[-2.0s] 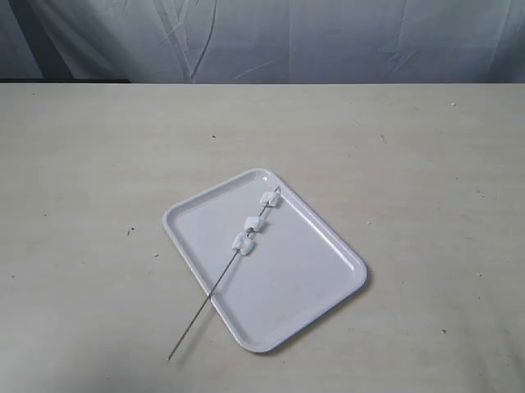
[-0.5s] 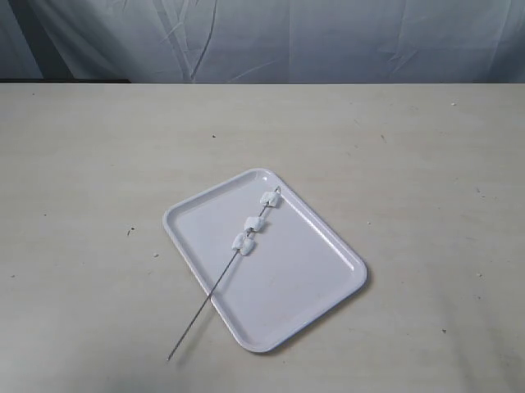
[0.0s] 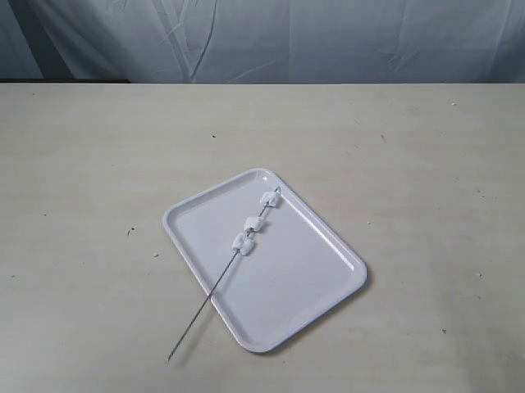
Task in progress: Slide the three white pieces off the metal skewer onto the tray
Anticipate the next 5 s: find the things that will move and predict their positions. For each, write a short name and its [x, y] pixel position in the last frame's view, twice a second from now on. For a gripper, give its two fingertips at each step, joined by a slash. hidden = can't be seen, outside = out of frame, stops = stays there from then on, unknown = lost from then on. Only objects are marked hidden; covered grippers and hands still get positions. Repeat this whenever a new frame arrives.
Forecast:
metal skewer: [224, 273] [224, 273] [224, 273] [224, 273] [224, 273] [224, 273] [224, 273] [224, 273] [228, 274] [232, 272] [243, 265]
white soft piece: [270, 199] [270, 199] [270, 199] [270, 199] [270, 199] [270, 199] [270, 199] [270, 199] [270, 199] [300, 211] [319, 200]
white soft piece: [254, 223] [254, 223] [254, 223] [254, 223] [254, 223] [254, 223] [254, 223] [254, 223] [256, 224] [274, 234] [290, 225]
white soft piece: [243, 244] [243, 244] [243, 244] [243, 244] [243, 244] [243, 244] [243, 244] [243, 244] [245, 245] [257, 251] [270, 243]
robot's left gripper: outside outside outside/[17, 134] [127, 173]/[156, 187] [196, 254]/[224, 283] [219, 250]/[247, 280] [218, 258]/[245, 287] [223, 263]/[250, 292] [230, 271]/[241, 283] [235, 276]/[236, 277] [246, 269]/[248, 270]
robot's right gripper: outside outside outside [450, 165]/[482, 177] [412, 162]/[441, 172] [412, 168]/[441, 177] [413, 169]/[441, 177] [414, 166]/[443, 174] [414, 164]/[443, 173] [415, 164]/[444, 172] [391, 168]/[415, 183]

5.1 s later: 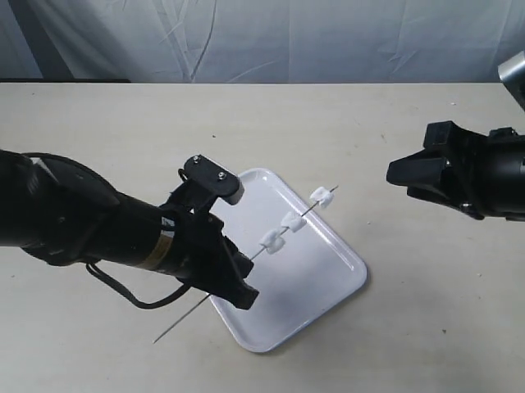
metal skewer: [246, 264] [266, 262] [269, 269] [269, 267] [267, 269] [263, 279] [251, 316] [211, 276] [196, 248] [203, 242] [233, 232]
white soft piece: [322, 196] [355, 166] [362, 168] [357, 164] [356, 168] [351, 166] [368, 129] [333, 174] [305, 221] [292, 256] [286, 269]
white soft piece: [293, 222] [322, 201] [330, 203] [327, 202] [327, 204] [316, 212] [300, 260] [255, 210] [237, 178] [242, 176] [271, 163]
white soft piece: [272, 241] [297, 229] [304, 233] [302, 232] [302, 233] [292, 244] [272, 294] [233, 244] [219, 210] [226, 205] [256, 195]
robot's left gripper: [250, 268]/[252, 269] [276, 260]/[278, 261] [281, 271]/[283, 272] [281, 272]/[283, 273] [281, 273]/[283, 274] [274, 293]/[275, 294] [253, 326]/[254, 327] [219, 296]/[220, 298] [197, 258]/[199, 259] [188, 259]/[190, 260] [244, 233]/[245, 233]
robot's right gripper: [386, 173]/[409, 189] [359, 162]/[375, 180] [359, 153]/[374, 171] [361, 165]/[363, 167] [363, 166]/[364, 167] [360, 167]/[361, 168] [368, 130]/[369, 130] [351, 154]/[352, 154] [297, 248]/[298, 249] [267, 243]/[286, 249] [276, 165]/[298, 175]

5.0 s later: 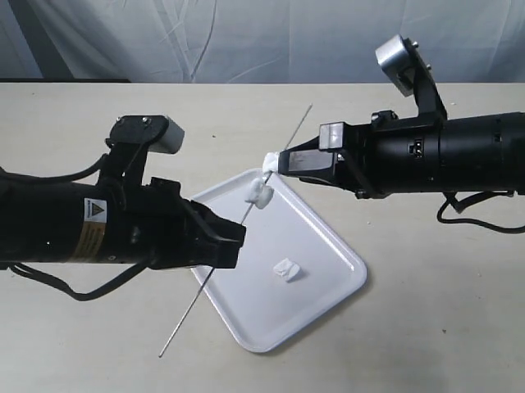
metal skewer: [236, 231] [256, 223] [256, 219] [254, 221] [252, 227] [251, 238] [251, 248] [248, 252] [247, 271] [217, 248] [199, 204]
white soft piece: [274, 162] [295, 155] [296, 153] [295, 155] [293, 160] [295, 137] [298, 110] [299, 111] [304, 87] [317, 103] [301, 171]
white soft piece: [259, 194] [280, 185] [277, 183] [273, 186] [270, 192] [264, 210] [258, 228] [256, 231] [255, 247] [225, 222] [205, 176]
robot's left gripper: [245, 235]/[247, 235] [266, 227]/[267, 228] [264, 229]/[266, 229] [262, 229]/[263, 230] [258, 236]/[260, 236] [252, 275]/[254, 275] [258, 286]/[259, 286] [247, 304]/[248, 305] [245, 342]/[246, 343] [222, 279]/[223, 280] [207, 240]/[209, 241]
robot's right gripper: [276, 164]/[298, 174] [277, 156]/[298, 168] [281, 157]/[294, 164] [284, 157]/[290, 160] [285, 159]/[290, 162] [291, 160]/[295, 162] [294, 112]/[298, 114] [296, 118]/[300, 120] [309, 66]/[313, 68] [311, 99]/[315, 101] [273, 217]/[276, 218]

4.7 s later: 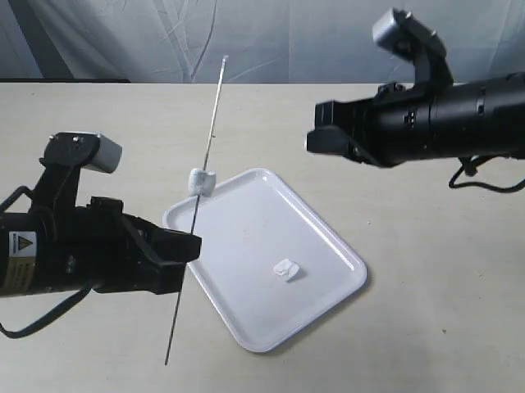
metal skewer: [196, 210] [201, 201] [206, 192] [217, 188] [237, 194] [246, 189] [248, 177] [249, 170] [249, 170] [249, 165] [251, 201]
white soft piece: [316, 141] [294, 187] [272, 233] [259, 260] stops
white soft piece: [202, 183] [207, 173] [212, 162] [224, 157] [246, 159] [255, 153] [256, 142] [257, 135] [256, 135] [254, 130] [251, 164]
robot's left gripper: [201, 244]/[202, 244] [215, 237]/[217, 237] [209, 221]/[210, 221] [238, 215]/[239, 215] [247, 224]/[249, 224] [257, 212]/[258, 212] [258, 206]/[259, 207] [257, 206]/[259, 206] [258, 207]/[259, 207] [259, 205]/[260, 206] [266, 249]/[267, 250]
robot's right gripper: [310, 151]/[313, 153] [254, 234]/[258, 235] [239, 214]/[265, 220] [231, 161]/[259, 165] [255, 135]/[283, 142] [242, 141]/[269, 149] [242, 139]/[261, 145] [242, 136]/[258, 143] [249, 144]/[255, 147] [250, 136]/[253, 137] [250, 161]/[253, 162]

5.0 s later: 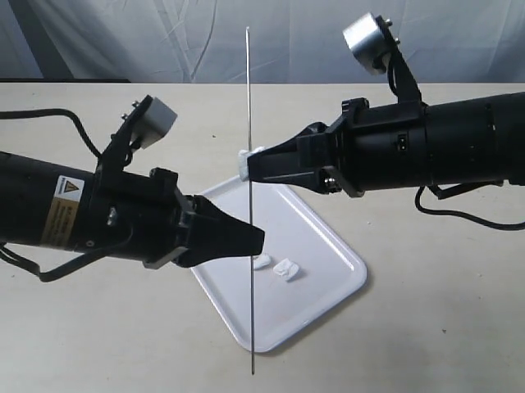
metal skewer: [251, 201] [243, 182] [235, 187] [227, 228] [214, 236] [197, 195] [186, 166] [204, 188] [220, 194] [236, 188] [237, 213]
white soft piece: [251, 164] [243, 135] [238, 95] [254, 38] [276, 43] [276, 150] [275, 236] [270, 239] stops
robot's left gripper: [266, 249]/[267, 250] [260, 285]/[261, 286] [248, 306]/[249, 307] [222, 391]/[223, 391] [202, 323]/[203, 324] [177, 255]/[179, 255] [176, 265]/[177, 266] [187, 282]/[188, 283] [207, 258]/[208, 258] [217, 269]/[218, 270] [199, 297]/[200, 298]
robot's right gripper: [250, 161]/[253, 162] [245, 139]/[247, 139] [241, 103]/[243, 103] outside [287, 58]/[289, 58] [282, 197]/[284, 197] [267, 235]/[283, 239] [250, 204]/[273, 208] [244, 147]/[270, 152] stops

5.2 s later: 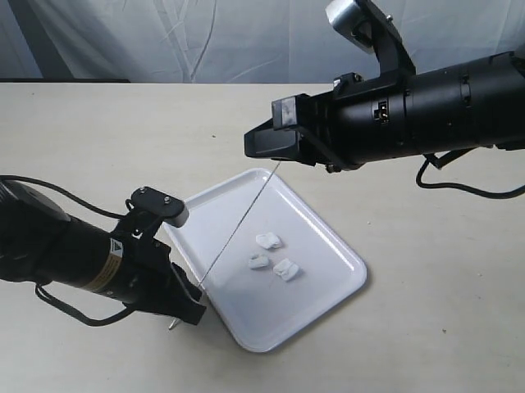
metal skewer: [236, 229] [226, 246] [209, 237] [194, 230] [189, 228] [184, 225] [180, 223] stops
robot's left gripper: [197, 299]/[199, 300] [189, 292]/[197, 297] [187, 217]/[199, 227] outside outside outside outside outside outside outside outside
robot's right gripper: [242, 148]/[267, 154] [242, 148]/[267, 154] [242, 152]/[268, 157] [422, 65]/[422, 65] outside outside outside outside outside outside outside

